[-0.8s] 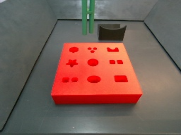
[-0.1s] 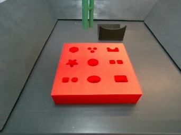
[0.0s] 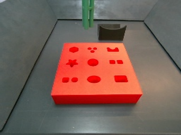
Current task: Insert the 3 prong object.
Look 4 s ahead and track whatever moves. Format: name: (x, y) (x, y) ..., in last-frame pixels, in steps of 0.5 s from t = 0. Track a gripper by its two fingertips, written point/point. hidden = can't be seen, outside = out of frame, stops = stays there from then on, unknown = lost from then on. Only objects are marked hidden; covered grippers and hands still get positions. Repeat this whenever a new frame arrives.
green three-prong peg: (88, 1) (91, 1) (93, 9) (96, 17) (100, 16) (98, 22) (95, 28) (95, 31) (93, 36)
gripper: outside outside outside (103, 4)/(91, 5) (106, 3)/(95, 5) (104, 10)/(93, 12) (101, 16)/(90, 18) (99, 16)/(88, 18) (99, 23)/(88, 26)

